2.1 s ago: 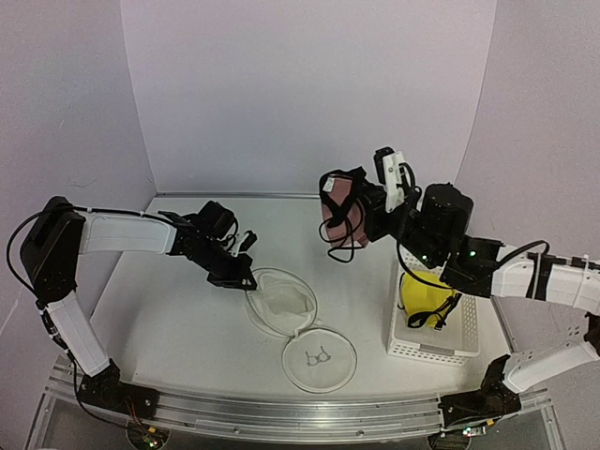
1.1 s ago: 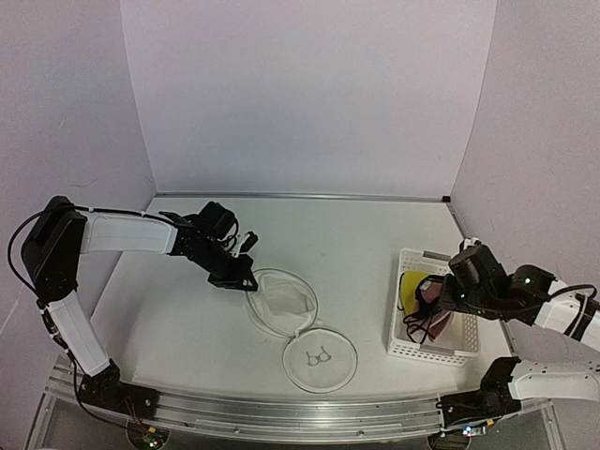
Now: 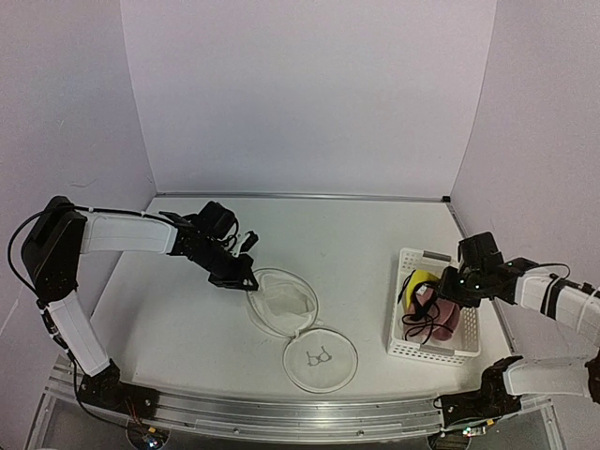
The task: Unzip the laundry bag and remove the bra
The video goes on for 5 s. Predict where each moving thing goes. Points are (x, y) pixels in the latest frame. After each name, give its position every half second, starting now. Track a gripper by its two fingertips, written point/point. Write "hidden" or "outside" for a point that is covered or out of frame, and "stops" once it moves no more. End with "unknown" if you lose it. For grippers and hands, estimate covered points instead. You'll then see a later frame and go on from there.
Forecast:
pink bra with black straps: (434, 313) (437, 319) (439, 324) stops
white mesh laundry bag: (300, 330) (300, 330) (300, 330) (295, 330) (277, 322) (269, 318) (269, 318) (269, 318) (270, 317) (275, 310) (281, 299)
robot's left gripper: (256, 288)/(256, 288) (255, 287)/(255, 287) (255, 287)/(255, 287) (247, 295)/(248, 295) (215, 291)/(215, 291) (208, 296)/(208, 296) (208, 296)/(209, 296) (209, 295)/(209, 295) (210, 296)/(210, 295) (215, 299)/(215, 299) (220, 300)/(220, 300)
robot's right gripper: (437, 287)/(451, 292) (449, 244)/(470, 253) (423, 241)/(441, 248) (362, 290)/(384, 292) (325, 310)/(350, 306) (312, 324)/(336, 320) (313, 327)/(332, 324) (319, 326)/(334, 324) (329, 325)/(330, 325) (334, 304)/(334, 304) (335, 271)/(336, 271)

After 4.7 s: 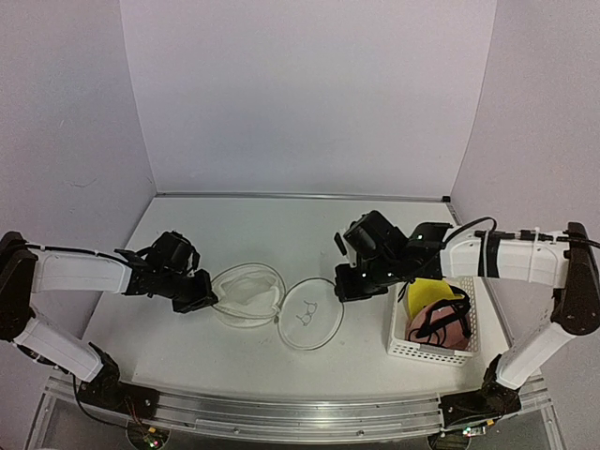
white mesh laundry bag: (277, 305) (284, 295) (290, 292) (287, 293) (282, 293) (280, 294) (277, 297) (273, 300) stops
robot's left gripper: (215, 300)/(216, 300) (227, 298)/(228, 298) (250, 309)/(250, 309) (256, 316)/(256, 316) (263, 316)/(263, 316) (263, 319)/(263, 319) (252, 306)/(261, 304) (220, 288)/(234, 283) (213, 291)/(230, 286) (219, 291)/(237, 287) (215, 274)/(233, 270)
robot's right gripper: (337, 292)/(337, 291) (335, 266)/(335, 266) (332, 265)/(332, 265) (310, 250)/(310, 251) (287, 251)/(288, 252) (265, 256)/(277, 265) (267, 262)/(283, 273) (260, 259)/(279, 273) (244, 278)/(263, 291) (243, 288)/(262, 299) (252, 259)/(271, 269)

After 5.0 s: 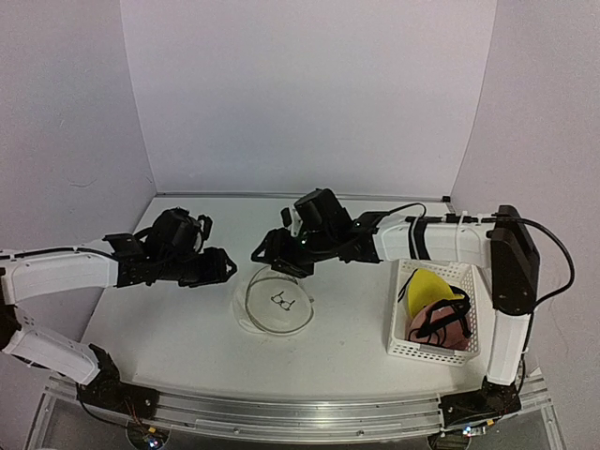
pink bra with black straps: (439, 324) (439, 324) (439, 324) (439, 324) (439, 324) (439, 324) (439, 324) (439, 324) (439, 324) (435, 323) (422, 306)
white mesh laundry bag: (274, 301) (273, 301) (273, 302) (272, 304) (267, 302) (279, 296) (285, 297) stops
white plastic basket: (434, 307) (434, 307) (434, 307) (434, 307) (434, 307) (434, 307) (434, 307) (434, 307) (434, 307) (430, 306) (415, 294)
yellow bra with black straps: (431, 295) (431, 295) (431, 295) (431, 295) (431, 295) (431, 295) (431, 295) (431, 295) (431, 295) (428, 294) (411, 281)
robot's left gripper: (217, 272)/(235, 269) (241, 270)/(257, 270) (245, 279)/(253, 279) (245, 289)/(245, 289) (242, 303)/(243, 303) (261, 293)/(261, 293) (259, 294)/(265, 290) (238, 278)/(248, 273) (214, 246)/(229, 243) (205, 242)/(221, 239) (201, 239)/(218, 236)
robot's right gripper: (253, 259)/(272, 268) (269, 316)/(281, 314) (282, 341)/(282, 341) (292, 343)/(292, 343) (298, 319)/(299, 318) (316, 307)/(316, 307) (329, 296)/(334, 295) (344, 272)/(363, 269) (383, 290)/(408, 290) (384, 300)/(399, 300) (377, 287)/(379, 287)

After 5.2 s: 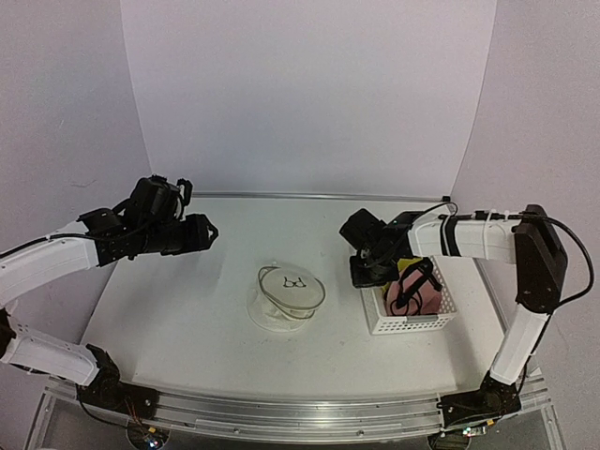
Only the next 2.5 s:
pink bra with black straps: (413, 292) (384, 269) stops
white plastic basket: (405, 284) (371, 264) stops
yellow bra with black straps: (398, 271) (358, 251) stops
robot's left gripper: (198, 237)/(216, 233) (191, 237)/(209, 233) (176, 233)/(208, 228) (156, 220)/(190, 210) (131, 224)/(160, 209) (117, 232)/(146, 219)
robot's right gripper: (365, 280)/(367, 280) (334, 268)/(337, 267) (319, 257)/(350, 250) (396, 227)/(432, 227) (455, 232)/(490, 242) (466, 238)/(499, 251)

